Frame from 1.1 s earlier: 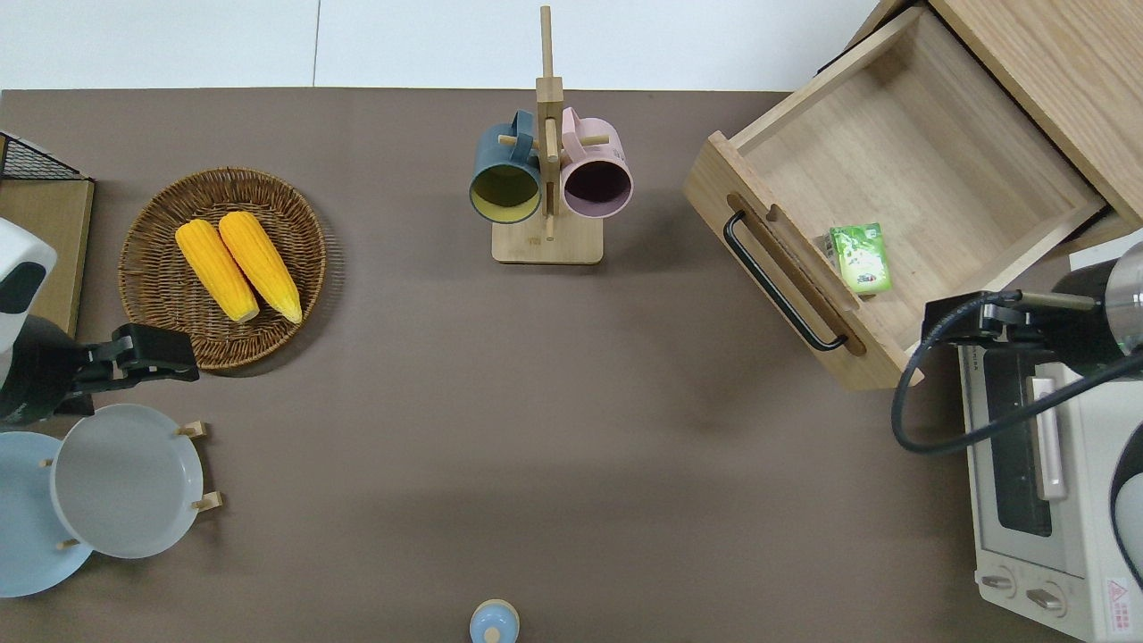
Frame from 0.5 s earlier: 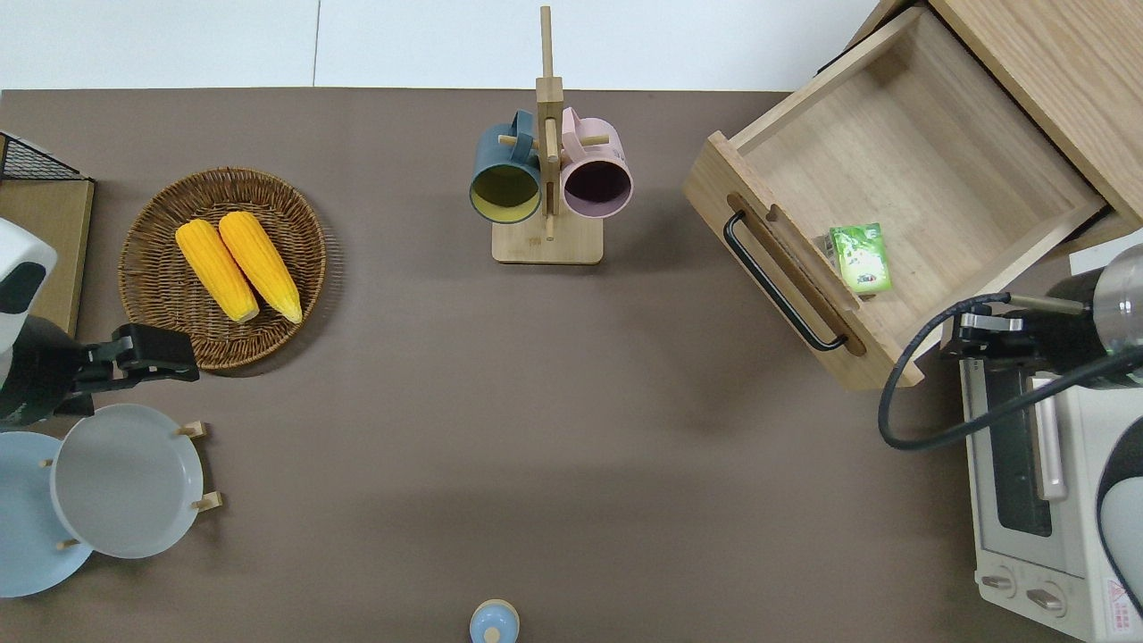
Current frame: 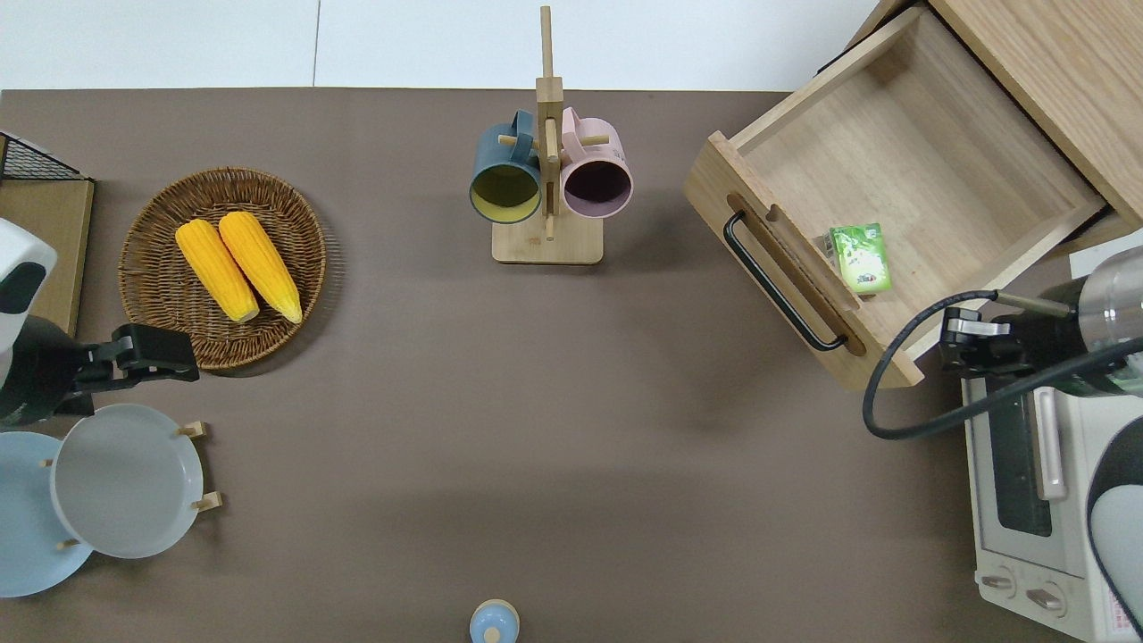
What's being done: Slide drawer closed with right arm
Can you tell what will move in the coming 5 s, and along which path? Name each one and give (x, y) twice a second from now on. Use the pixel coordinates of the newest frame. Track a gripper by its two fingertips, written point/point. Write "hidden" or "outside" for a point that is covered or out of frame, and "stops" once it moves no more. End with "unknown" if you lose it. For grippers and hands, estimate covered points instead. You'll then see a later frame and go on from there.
wooden drawer with black handle: (898, 197) (898, 197) (898, 197) (898, 197) (898, 197) (905, 191) (940, 163) (975, 136) (1012, 108) (1050, 79) (1068, 65)
robot's right gripper: (967, 367)/(952, 362) (891, 387)/(883, 382) (755, 401)/(750, 396) (691, 379)/(689, 376) (716, 343)/(715, 342) (750, 325)/(750, 324) (770, 306)/(769, 306) (830, 272)/(830, 271) (871, 243)/(870, 242) (919, 221)/(918, 221) (944, 208)/(944, 207)

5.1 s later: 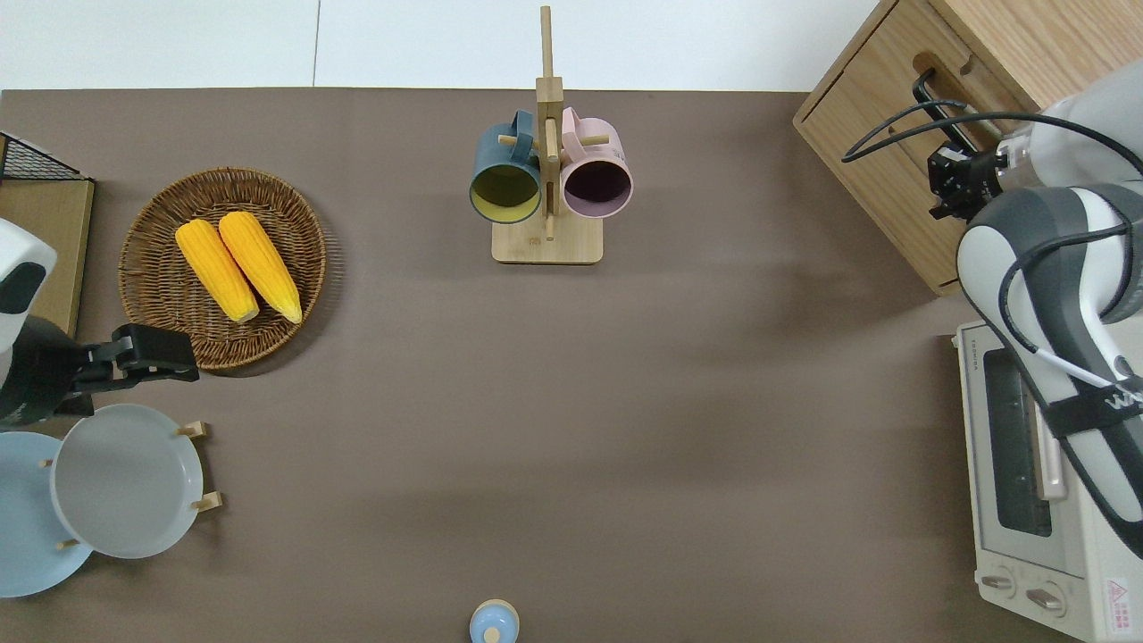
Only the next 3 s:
robot's right gripper: (943, 208)/(943, 208) (941, 204)/(940, 204) (893, 220)/(888, 217) (905, 270)/(856, 253) (956, 312)/(862, 299) (1013, 343)/(914, 339) (1006, 344)/(908, 342)

